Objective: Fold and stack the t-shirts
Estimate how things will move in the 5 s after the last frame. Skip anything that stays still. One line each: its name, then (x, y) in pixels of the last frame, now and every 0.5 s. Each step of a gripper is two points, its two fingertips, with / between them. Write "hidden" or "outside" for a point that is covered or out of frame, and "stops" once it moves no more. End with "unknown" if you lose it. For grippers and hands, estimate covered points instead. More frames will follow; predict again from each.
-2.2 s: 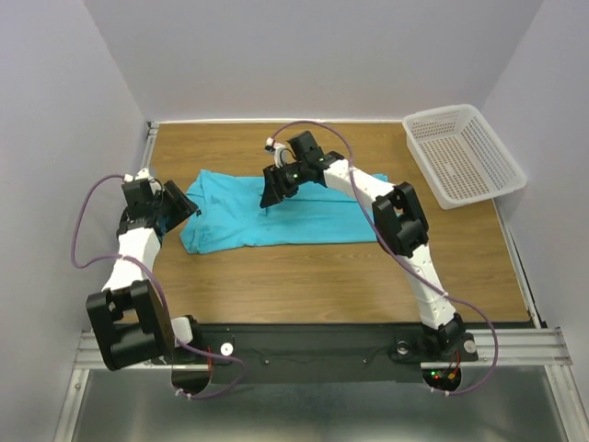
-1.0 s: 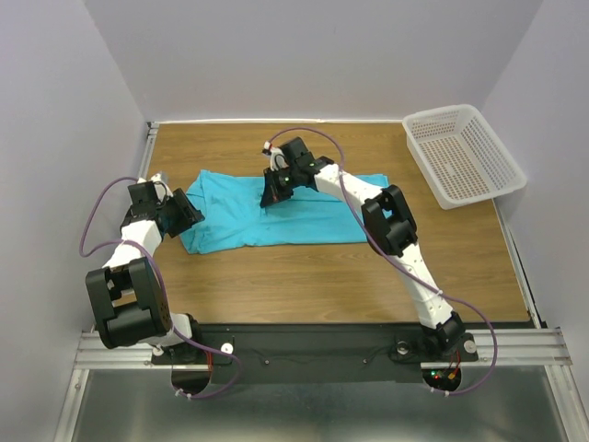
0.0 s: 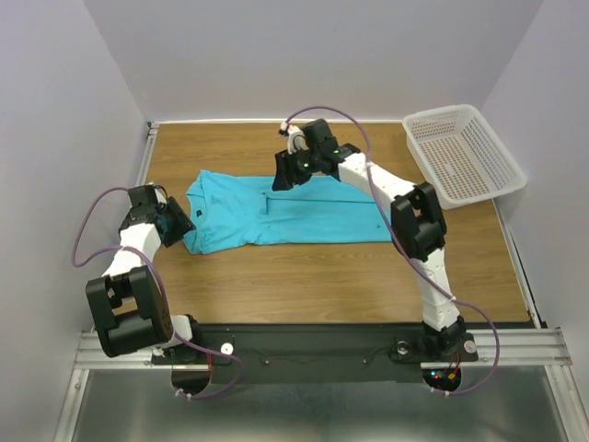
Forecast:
turquoise t-shirt: (288, 211) (288, 211) (282, 210) (272, 208) (269, 208) (269, 208) (275, 211) (306, 222) (316, 224) (321, 226) (321, 226)
left gripper: (190, 232)/(195, 227) (194, 242)/(197, 237) (186, 232)/(190, 223) (172, 194)/(178, 185) (175, 177)/(172, 162) (179, 182)/(159, 149) (187, 186)/(164, 155) (205, 178)/(185, 147) (224, 168)/(212, 137) (219, 179)/(204, 149) (202, 202)/(176, 175)
right gripper: (272, 190)/(289, 188) (302, 177)/(319, 179) (323, 176)/(341, 179) (334, 187)/(352, 191) (349, 198)/(363, 202) (362, 199)/(372, 203) (375, 209)/(380, 211) (410, 234)/(416, 236) (391, 206)/(404, 208) (341, 184)/(358, 184) (286, 175)/(304, 172)

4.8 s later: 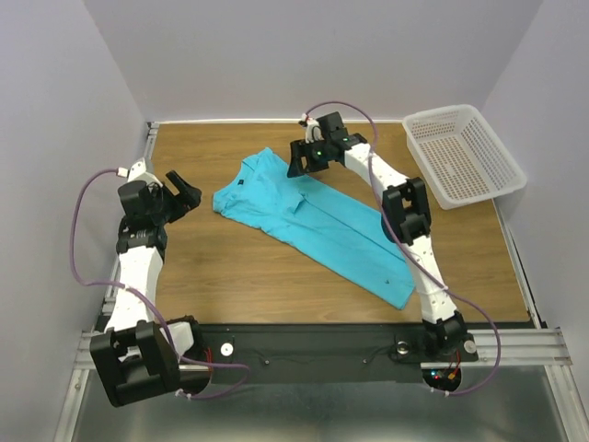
turquoise t-shirt: (321, 226) (322, 225) (324, 221) (329, 215) (335, 209) (337, 206) (337, 206) (337, 206) (333, 214) (327, 224) (327, 224)
left gripper: (200, 201)/(175, 171) (205, 203)/(178, 179) (213, 203)/(184, 181) (236, 203)/(209, 178) (259, 203)/(234, 176) (288, 214)/(271, 191) (313, 239)/(314, 227) (325, 244)/(330, 239) (311, 254)/(316, 249) (289, 265)/(304, 251) (280, 267)/(292, 240)
right gripper: (288, 176)/(306, 172) (285, 174)/(301, 172) (294, 171)/(301, 172) (308, 162)/(317, 164) (323, 153)/(333, 157) (350, 160)/(364, 167) (381, 177)/(395, 185) (395, 182)/(408, 191) (394, 184)/(408, 193) (390, 214)/(410, 223) (404, 270)/(430, 272)

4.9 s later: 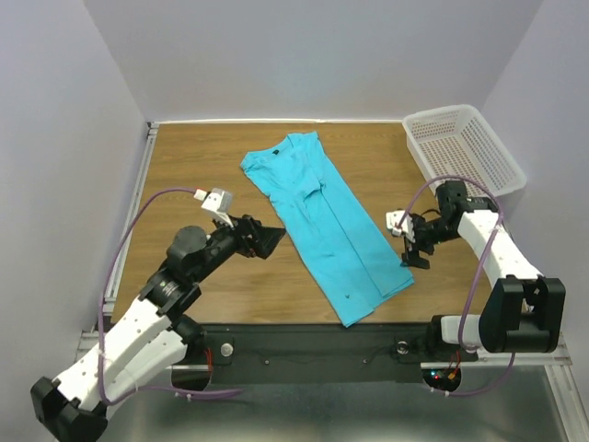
turquoise t-shirt: (327, 224) (327, 224) (327, 224) (327, 224) (325, 223) (322, 220) (319, 213) (313, 205) (310, 199) (309, 196) (308, 194)
left gripper: (268, 257)/(285, 231) (328, 308)/(318, 275) (348, 324)/(329, 274) (354, 330)/(342, 288) (356, 328)/(349, 302) (350, 314)/(345, 304) (335, 290)/(332, 282) (313, 260)/(314, 254) (296, 237)/(299, 231) (286, 225)/(289, 219) (282, 219)/(285, 213)
right gripper: (403, 263)/(429, 267) (410, 296)/(436, 292) (409, 296)/(434, 292) (407, 293)/(431, 290) (402, 286)/(419, 285) (399, 276)/(406, 276) (386, 253)/(392, 253) (360, 218)/(366, 218) (343, 194)/(348, 195) (337, 185)/(342, 186) (333, 184)/(339, 185)

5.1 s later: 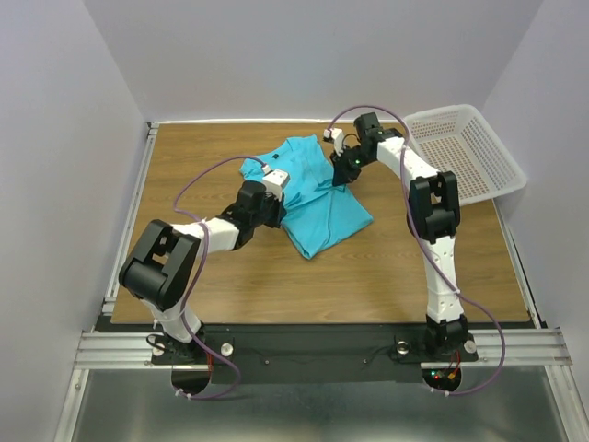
left gripper: (282, 217)/(284, 212) (281, 208)/(283, 179) (270, 203)/(271, 184) (279, 239)/(259, 212) (274, 207)/(274, 198) (277, 217)/(275, 202) (273, 214)/(274, 208) (271, 205)/(273, 200) (269, 197)/(271, 191) (265, 194)/(267, 189) (256, 185)/(251, 155)
right gripper: (332, 184)/(338, 185) (324, 178)/(340, 177) (337, 193)/(357, 195) (359, 239)/(383, 241) (358, 230)/(380, 235) (355, 232)/(379, 235) (354, 232)/(379, 235) (353, 226)/(375, 228) (352, 220)/(371, 221) (353, 218)/(371, 220) (356, 230)/(379, 233)

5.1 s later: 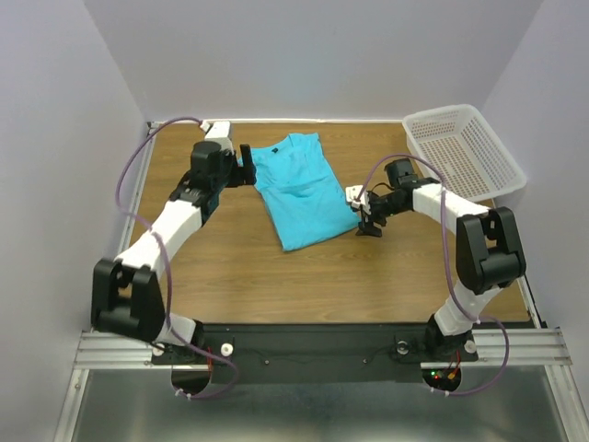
turquoise t-shirt: (302, 191) (302, 191) (302, 191) (302, 191) (302, 191) (302, 191) (303, 195) (306, 203) (304, 203) (304, 201) (303, 198)
left gripper: (254, 183)/(248, 146) (286, 243)/(267, 211) (292, 250)/(269, 220) (289, 251)/(275, 227) (288, 250)/(292, 243) (286, 250)/(290, 244) (289, 250)/(293, 245) (280, 245)/(283, 240) (264, 207)/(266, 203) (258, 196)/(260, 192) (258, 191)/(260, 186)
right gripper: (357, 233)/(381, 236) (354, 233)/(377, 233) (353, 233)/(376, 233) (353, 233)/(376, 233) (353, 232)/(376, 232) (354, 231)/(373, 231) (356, 229)/(365, 230) (358, 209)/(364, 211) (342, 176)/(348, 178) (333, 165)/(338, 168) (331, 164)/(337, 167)

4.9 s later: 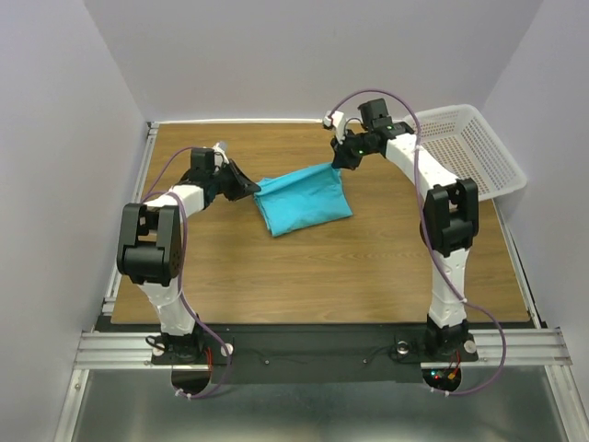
left gripper: (258, 192)/(260, 188) (258, 184)/(260, 180) (258, 176)/(261, 170) (263, 157)/(244, 137) (273, 165)/(248, 139) (270, 177)/(260, 160) (259, 167)/(249, 151) (261, 170)/(237, 145) (282, 215)/(263, 186) (276, 191)/(248, 166) (268, 213)/(247, 183)
right gripper: (331, 165)/(337, 168) (331, 161)/(337, 164) (330, 166)/(341, 170) (322, 163)/(335, 167) (318, 179)/(331, 180) (319, 195)/(332, 195) (325, 188)/(339, 190) (331, 184)/(345, 187) (331, 211)/(343, 210) (345, 184)/(360, 190) (368, 202)/(386, 210)

